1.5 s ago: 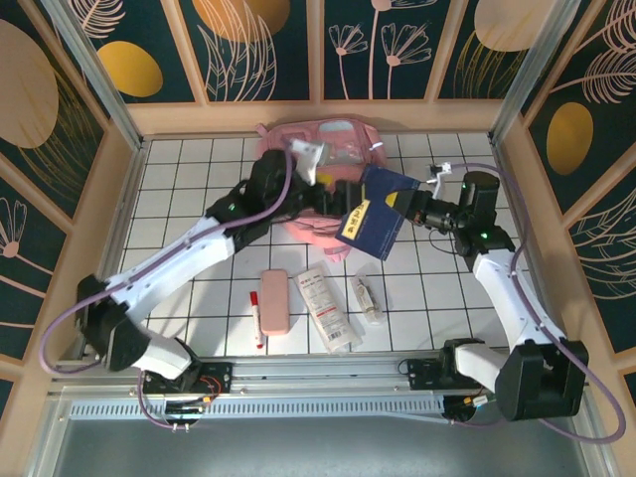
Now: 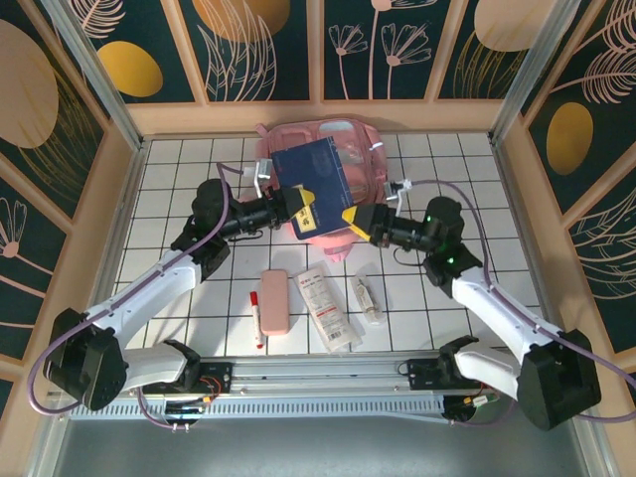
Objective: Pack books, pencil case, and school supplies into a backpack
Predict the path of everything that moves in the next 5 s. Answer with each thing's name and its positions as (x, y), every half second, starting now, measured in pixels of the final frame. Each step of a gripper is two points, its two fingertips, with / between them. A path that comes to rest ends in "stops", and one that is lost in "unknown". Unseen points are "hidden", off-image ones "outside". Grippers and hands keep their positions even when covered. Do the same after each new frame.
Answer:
navy book with yellow label: (313, 188) (338, 186) (363, 184) (389, 183) (420, 181) (414, 179) (411, 180) (394, 188) (376, 196) (362, 200) (342, 182)
robot's left gripper: (313, 199)/(313, 198) (315, 190)/(315, 188) (314, 189)/(315, 180) (306, 195)/(319, 204) (325, 222)/(327, 234) (324, 213)/(325, 226) (326, 218)/(327, 225) (329, 210)/(329, 210) (326, 156)/(326, 157) (328, 133)/(328, 133) (332, 125)/(332, 126)
robot's right gripper: (345, 214)/(349, 219) (331, 202)/(331, 210) (326, 201)/(326, 202) (386, 200)/(386, 201) (416, 198)/(417, 199) (413, 195)/(414, 196) (411, 196)/(411, 197) (407, 210)/(408, 211) (377, 232)/(378, 233) (362, 216)/(362, 217) (344, 191)/(344, 192)

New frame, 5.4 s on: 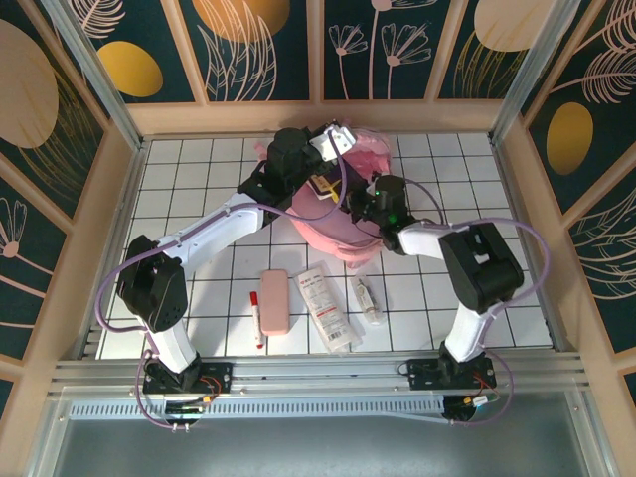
robot's left gripper: (336, 128)/(336, 128) (339, 132)/(339, 132) (335, 142)/(335, 142) (335, 156)/(335, 156) (335, 209)/(335, 209) (272, 175)/(290, 182) (247, 211)/(254, 208) (255, 210)/(261, 208) (254, 209)/(260, 208) (253, 217)/(259, 216) (277, 212)/(285, 213)
robot's right gripper: (332, 186)/(332, 187) (328, 183)/(329, 184) (336, 190)/(341, 206) (368, 228)/(383, 236) (394, 212)/(419, 220) (354, 173)/(376, 169) (286, 203)/(303, 197) (278, 197)/(290, 194) (287, 197)/(294, 195) (303, 200)/(305, 199) (308, 185)/(308, 184)

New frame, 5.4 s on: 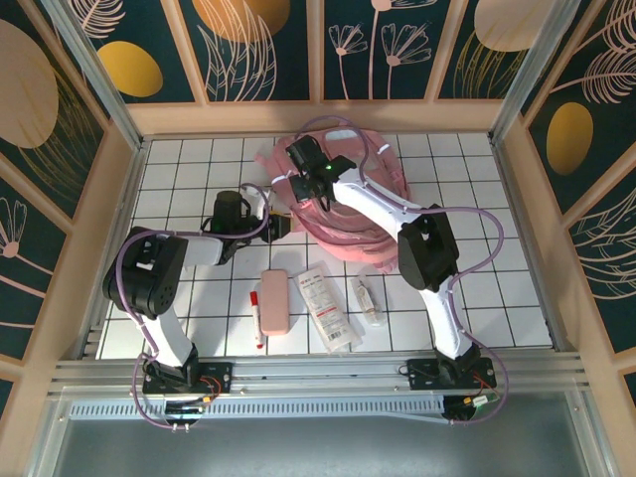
robot's left gripper: (286, 216)/(294, 220) (288, 220)/(294, 224) (297, 219)/(303, 225) (294, 219)/(299, 223) (294, 229)/(294, 230) (295, 218)/(302, 222) (298, 227)/(298, 228) (307, 231)/(307, 232) (314, 236)/(314, 236) (330, 245)/(330, 245) (343, 249)/(343, 249)
robot's right gripper: (306, 183)/(306, 183) (307, 185)/(307, 185) (307, 187)/(308, 187) (308, 188)/(308, 187) (308, 188)/(309, 188) (308, 189)/(308, 188) (312, 189)/(312, 189) (313, 191)/(313, 191) (305, 193)/(305, 193) (296, 190)/(296, 190) (307, 190)/(326, 190)

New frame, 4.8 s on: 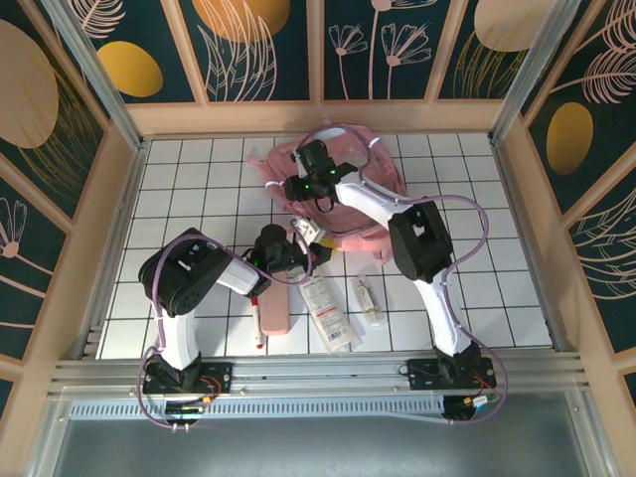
robot's left gripper: (337, 246)/(337, 246) (345, 247)/(345, 248) (345, 248)/(345, 248) (343, 250)/(343, 250) (340, 250)/(340, 250) (333, 249)/(337, 260) (335, 231)/(336, 244) (338, 238)/(337, 251) (328, 243)/(328, 247) (341, 231)/(341, 231) (338, 239)/(338, 239)
robot's right gripper: (290, 189)/(301, 186) (345, 195)/(366, 198) (337, 241)/(351, 243) (340, 240)/(349, 243) (342, 240)/(342, 241) (343, 239)/(343, 239) (346, 238)/(346, 238) (342, 239)/(351, 239) (343, 258)/(352, 258) (346, 249)/(363, 247) (349, 229)/(368, 232)

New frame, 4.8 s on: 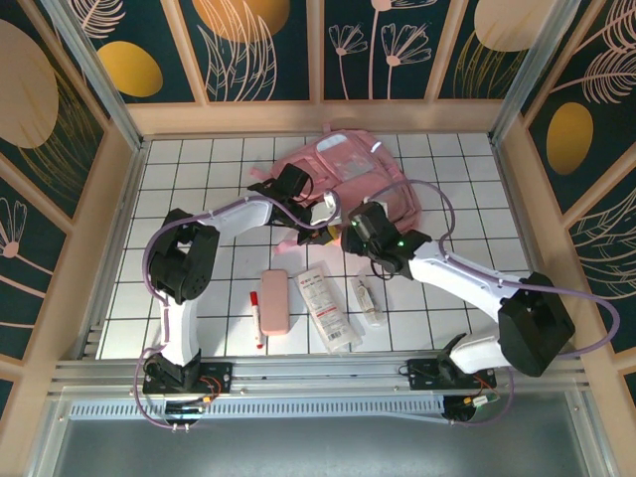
pink backpack: (346, 191) (346, 192) (346, 192) (346, 192) (341, 193) (333, 196) (328, 202) (327, 203) (325, 203) stops
robot's left gripper: (338, 238)/(338, 238) (338, 239)/(338, 240) (337, 239)/(337, 239) (338, 237)/(338, 237) (329, 240)/(329, 240) (314, 241)/(314, 241) (331, 234)/(326, 259) (327, 252)/(327, 253) (313, 241)/(313, 243) (341, 224)/(338, 247) (338, 231)/(337, 251)
robot's right gripper: (348, 235)/(368, 235) (338, 241)/(357, 244) (343, 239)/(354, 239) (351, 238)/(354, 238) (365, 241)/(366, 241) (363, 248)/(364, 248) (340, 259)/(341, 259) (346, 257)/(347, 257) (369, 252)/(369, 252) (350, 252)/(351, 253) (342, 246)/(342, 247)

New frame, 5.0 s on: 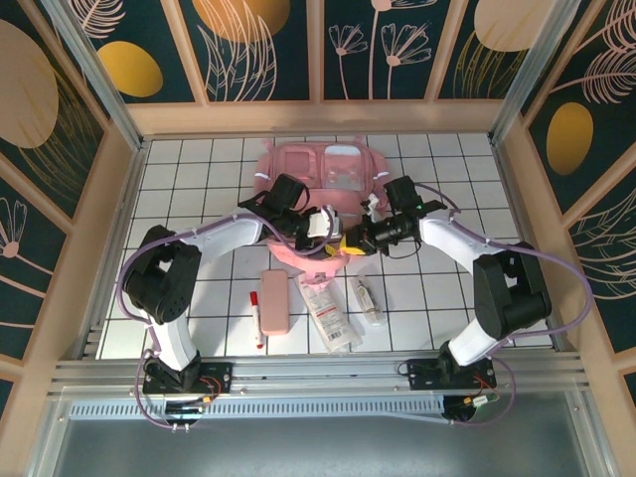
pink backpack: (321, 204) (319, 203) (314, 202) (309, 199) (306, 200) (306, 201) (309, 204) stops
robot's left gripper: (338, 231)/(337, 251) (331, 243)/(331, 244) (304, 239)/(304, 240) (301, 244)/(300, 244) (298, 244)/(298, 245) (299, 245)/(299, 245) (320, 227)/(316, 251) (303, 211)/(301, 233) (296, 221)/(293, 241) (299, 227)/(298, 227) (299, 212)/(299, 212)
robot's right gripper: (342, 246)/(342, 247) (351, 243)/(352, 244) (361, 235)/(362, 235) (367, 216)/(368, 216) (383, 205)/(383, 205) (401, 195)/(406, 199) (399, 194)/(409, 197) (378, 187)/(394, 179) (378, 179)/(392, 170) (375, 192)/(384, 178) (370, 194)/(373, 179)

